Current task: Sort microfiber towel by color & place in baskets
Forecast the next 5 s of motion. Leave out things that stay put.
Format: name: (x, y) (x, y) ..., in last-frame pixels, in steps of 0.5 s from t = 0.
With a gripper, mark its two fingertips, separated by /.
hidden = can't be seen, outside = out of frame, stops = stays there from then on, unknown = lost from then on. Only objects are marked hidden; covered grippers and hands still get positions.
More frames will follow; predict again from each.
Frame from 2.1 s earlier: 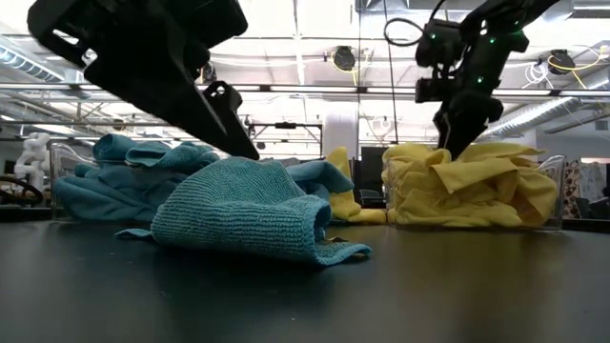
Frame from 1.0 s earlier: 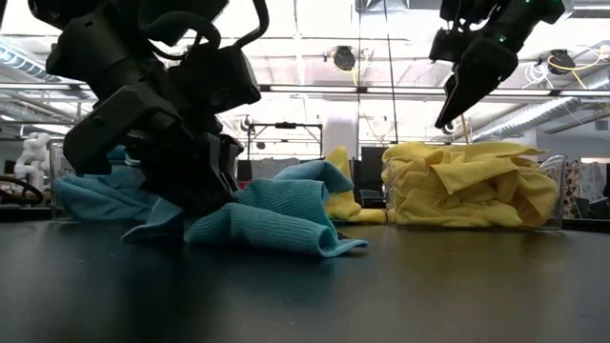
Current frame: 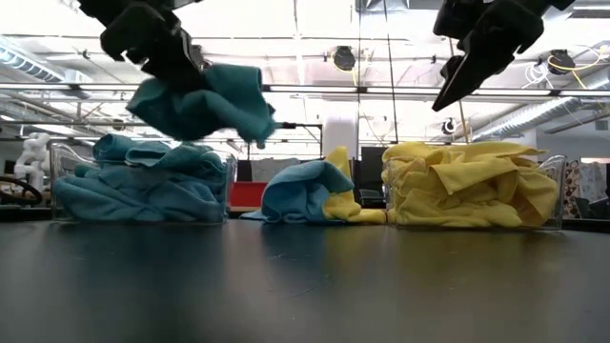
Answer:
teal microfiber towel: (202, 105) (163, 110) (137, 119) (133, 135) (142, 150) (150, 161) (157, 164) (161, 155) (165, 144) (167, 147) (167, 156)
clear basket of blue towels: (141, 187) (141, 187) (141, 187) (142, 187) (146, 187) (149, 187) (152, 187) stops
left gripper: (198, 97)/(207, 93) (164, 106)/(172, 102) (140, 118)/(147, 115) (134, 137)/(142, 135) (139, 159)/(147, 158) (143, 176)/(151, 175) (145, 184)/(153, 183) (154, 160)/(162, 158) (160, 131)/(166, 129) (162, 136)/(169, 135) (168, 157)/(175, 156)
right gripper: (433, 108)/(437, 111) (430, 101)/(435, 104) (429, 95)/(434, 98) (431, 90)/(436, 94) (432, 82)/(437, 86) (433, 77)/(437, 82) (433, 77)/(437, 82) (432, 77)/(437, 81) (430, 76)/(436, 80) (428, 73)/(434, 78) (426, 70)/(431, 76)

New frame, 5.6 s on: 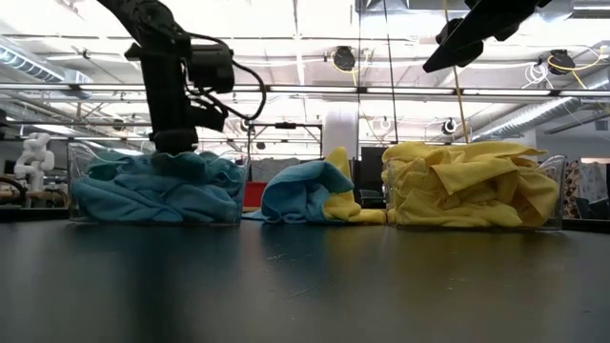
yellow microfiber towel: (343, 195) (343, 195) (343, 195) (343, 195) (343, 195) (341, 188) (338, 179) (332, 142) (324, 109) (319, 106) (322, 94)
blue microfiber towel: (300, 194) (300, 194) (300, 194) (300, 194) (300, 194) (301, 194) (301, 194) (302, 207) stops
left gripper: (174, 182)/(182, 181) (188, 146)/(195, 144) (224, 113)/(231, 109) (288, 116)/(297, 113) (319, 143)/(330, 141) (327, 144)/(336, 142) (331, 138)/(337, 135) (328, 83)/(333, 80) (323, 30)/(327, 26) (327, 17)/(331, 13) (326, 3)/(331, 1)
right gripper: (423, 67)/(428, 72) (423, 67)/(428, 72) (423, 67)/(428, 72) (421, 73)/(426, 78) (410, 94)/(415, 99) (405, 99)/(411, 103) (402, 98)/(408, 102) (388, 91)/(392, 99) (354, 108)/(360, 112) (322, 111)/(327, 116) (325, 102)/(329, 107)

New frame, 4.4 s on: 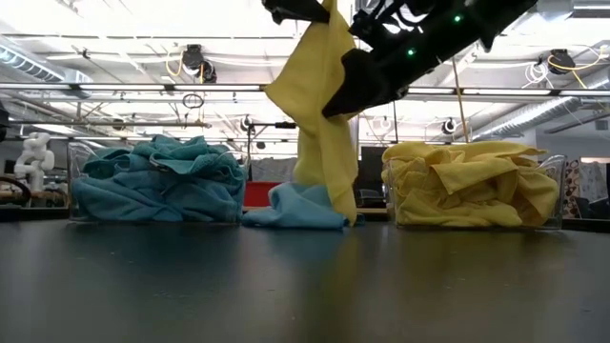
yellow microfiber towel: (319, 108) (319, 98) (333, 76) (373, 60) (438, 88) (451, 121) (442, 143) (440, 162) (444, 157) (449, 147) (457, 135)
left gripper: (326, 21)/(330, 16) (329, 1)/(334, 0) (316, 10)/(323, 6) (303, 37)/(309, 32) (309, 48)/(314, 43) (313, 46)/(318, 40) (311, 51)/(315, 46) (295, 84)/(300, 79) (294, 86)/(300, 81) (295, 87)/(300, 82) (301, 83)/(306, 77)
right gripper: (322, 111)/(328, 117) (320, 108)/(325, 112) (342, 81)/(346, 86) (391, 40)/(397, 44) (453, 50)/(458, 54) (456, 92)/(462, 96) (445, 147)/(452, 150) (444, 184)/(452, 185) (448, 175)/(457, 177) (453, 158)/(467, 162) (469, 142)/(490, 146)

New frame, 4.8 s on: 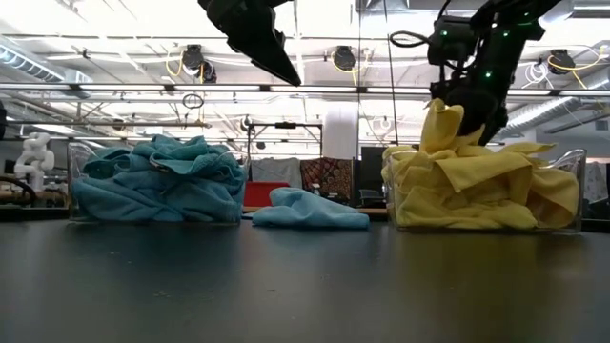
yellow microfiber towel: (454, 136) (461, 133) (461, 132) (461, 131) (461, 143) (467, 157) (463, 147) stops
left gripper: (296, 86)/(301, 81) (308, 78)/(314, 71) (312, 91)/(317, 85) (313, 96)/(317, 91) (312, 98)/(317, 92) (313, 97)/(317, 91) (312, 98)/(316, 92) (312, 100)/(317, 94) (304, 159)/(311, 155) (297, 205)/(307, 203) (293, 201)/(303, 198)
right gripper: (456, 141)/(479, 147) (488, 144)/(507, 145) (481, 115)/(489, 116) (451, 81)/(457, 84) (460, 134)/(466, 136) (476, 172)/(482, 174) (466, 150)/(473, 151) (456, 93)/(461, 95) (442, 48)/(481, 60) (434, 45)/(466, 59) (429, 49)/(458, 62)

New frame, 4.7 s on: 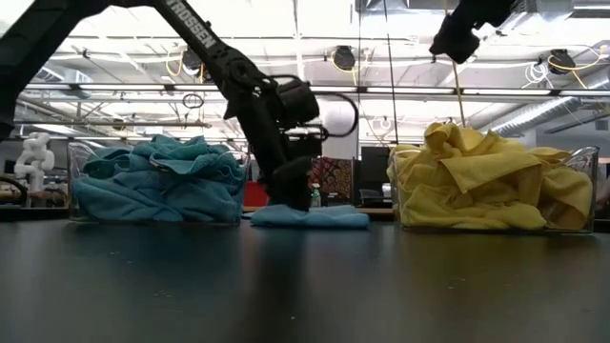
teal microfiber towel: (167, 155) (167, 155) (167, 155) (167, 155) (167, 155) (167, 155) (167, 155) (167, 157) (167, 159) (168, 164) (169, 169)
blue microfiber towel: (308, 215) (306, 200) (305, 185) (285, 107) (238, 86) (192, 66) (139, 57) (159, 93) (174, 125) (173, 140) (172, 154)
left gripper: (294, 219)/(305, 217) (293, 188)/(302, 186) (293, 157)/(299, 154) (274, 50)/(281, 47) (227, 32)/(234, 30) (179, 14)/(187, 13) (126, 0)/(133, 0) (158, 59)/(165, 57) (182, 111)/(189, 108) (179, 138)/(186, 135) (176, 165)/(184, 162)
right gripper: (430, 50)/(459, 63) (428, 48)/(457, 61) (427, 45)/(455, 59) (424, 40)/(452, 55) (423, 38)/(451, 53) (421, 36)/(450, 51) (420, 34)/(450, 50) (419, 32)/(449, 48) (418, 32)/(447, 48) (414, 41)/(443, 54) (411, 50)/(440, 59)

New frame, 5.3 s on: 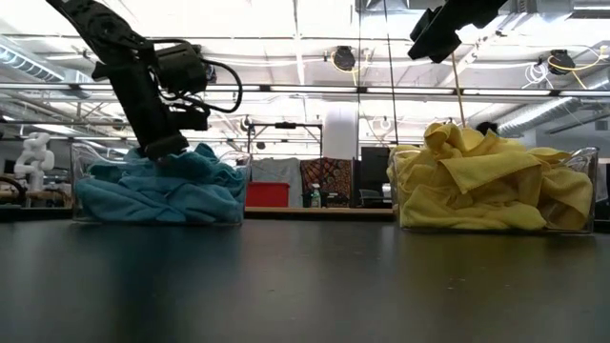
blue microfiber towel: (172, 163) (172, 154) (170, 141) stops
left gripper: (173, 181)/(182, 178) (166, 160)/(179, 156) (181, 123)/(190, 119) (181, 83)/(190, 79) (143, 41)/(181, 32) (132, 55)/(175, 30) (129, 72)/(167, 34) (126, 97)/(164, 54) (127, 110)/(166, 69) stops
right gripper: (409, 55)/(437, 63) (412, 53)/(439, 61) (420, 23)/(445, 41) (434, 13)/(455, 33) (457, 2)/(475, 28) (483, 10)/(500, 50) (500, 13)/(519, 62) (494, 41)/(515, 86) (492, 60)/(514, 102) (493, 74)/(516, 113) (494, 82)/(520, 123)

